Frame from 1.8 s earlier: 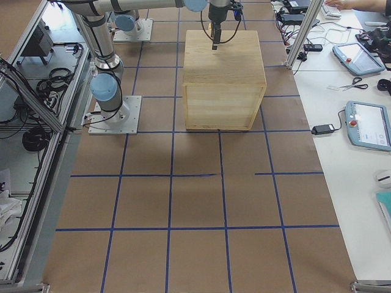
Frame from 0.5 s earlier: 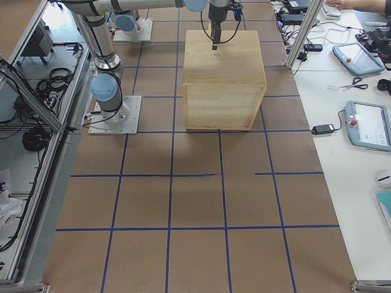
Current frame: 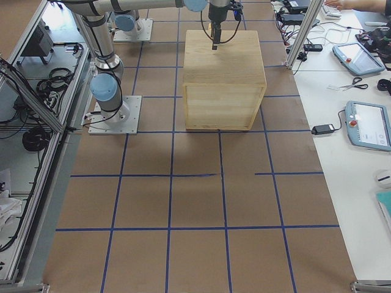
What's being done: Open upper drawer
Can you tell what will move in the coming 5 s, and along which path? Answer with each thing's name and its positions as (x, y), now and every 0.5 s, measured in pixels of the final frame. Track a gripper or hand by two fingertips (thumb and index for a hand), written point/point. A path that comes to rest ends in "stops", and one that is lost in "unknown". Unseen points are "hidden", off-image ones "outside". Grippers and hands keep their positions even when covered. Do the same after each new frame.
robot's left gripper: outside outside outside (216, 1)/(219, 5) (216, 16)/(218, 19) (218, 26)/(219, 28) (219, 33)/(220, 35) (220, 35)/(220, 37) (219, 37)/(220, 40) stops

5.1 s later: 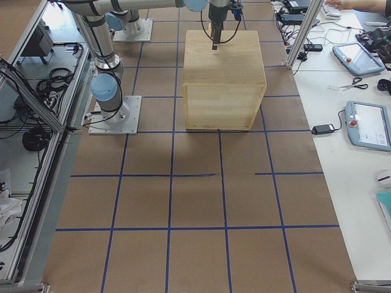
wooden upper drawer: hidden hidden hidden (222, 47) (222, 41) (222, 37) (221, 33) stops
human hand: (331, 6)/(325, 4) (331, 6)/(325, 4) (331, 6)/(325, 4) (331, 6)/(325, 4) (331, 6)/(325, 4) (331, 6)/(325, 4) (331, 6)/(325, 4) (331, 6)/(325, 4) (331, 6)/(325, 4) (331, 6)/(325, 4) (343, 16)/(341, 15)
robot's left gripper: (220, 38)/(220, 42) (222, 35)/(220, 40) (222, 33)/(220, 38) (222, 29)/(220, 34) (221, 22)/(221, 27) (220, 18)/(221, 23) (220, 15)/(220, 20) (219, 11)/(220, 17) (217, 2)/(217, 8) outside outside

